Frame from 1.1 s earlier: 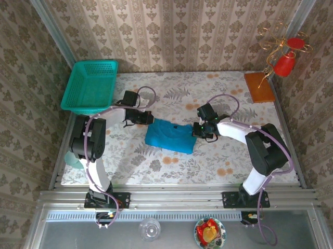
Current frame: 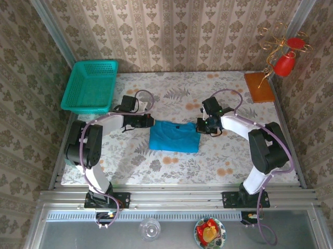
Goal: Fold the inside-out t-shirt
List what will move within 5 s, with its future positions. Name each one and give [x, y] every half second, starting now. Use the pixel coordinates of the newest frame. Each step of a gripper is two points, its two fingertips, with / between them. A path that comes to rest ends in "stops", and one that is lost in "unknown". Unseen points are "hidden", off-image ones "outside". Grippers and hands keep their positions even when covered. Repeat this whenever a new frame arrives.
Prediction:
robot's left gripper: [154, 123]/[154, 123] [153, 123]/[156, 123] [161, 127]/[163, 127] [165, 142]/[165, 142] [161, 141]/[161, 141] [158, 145]/[158, 145] [170, 144]/[170, 144] [164, 137]/[164, 137] [164, 125]/[164, 125] [158, 119]/[158, 119] [150, 136]/[154, 136]
robot's right gripper: [199, 131]/[199, 131] [200, 132]/[202, 132] [189, 135]/[194, 136] [181, 145]/[184, 146] [185, 143]/[189, 144] [192, 146]/[195, 147] [177, 147]/[180, 147] [182, 138]/[184, 139] [189, 127]/[191, 128] [194, 124]/[198, 126] [196, 135]/[202, 137]

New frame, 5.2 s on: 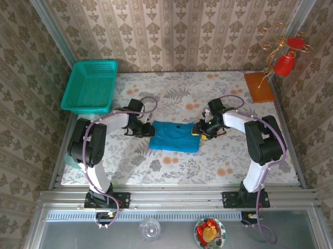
blue t-shirt: [175, 137] [175, 137] [175, 137] [177, 136] [195, 131] [229, 124] [250, 118] [256, 116] stops
robot's left gripper: [150, 136]/[154, 136] [152, 137]/[154, 136] [152, 137]/[154, 136] [152, 136]/[154, 136] [138, 125]/[143, 125] [125, 128]/[131, 127] [110, 129]/[119, 127] [97, 129]/[115, 125] [91, 124]/[110, 120] [98, 121]/[116, 120] [104, 119]/[121, 119]
robot's right gripper: [193, 134]/[199, 137] [193, 135]/[199, 138] [192, 136]/[198, 138] [193, 136]/[194, 136] [214, 123]/[214, 123] [250, 116]/[250, 116] [267, 111]/[268, 111] [268, 112]/[276, 110] [247, 106]/[266, 108] [224, 116]/[242, 118] [223, 115]/[241, 116]

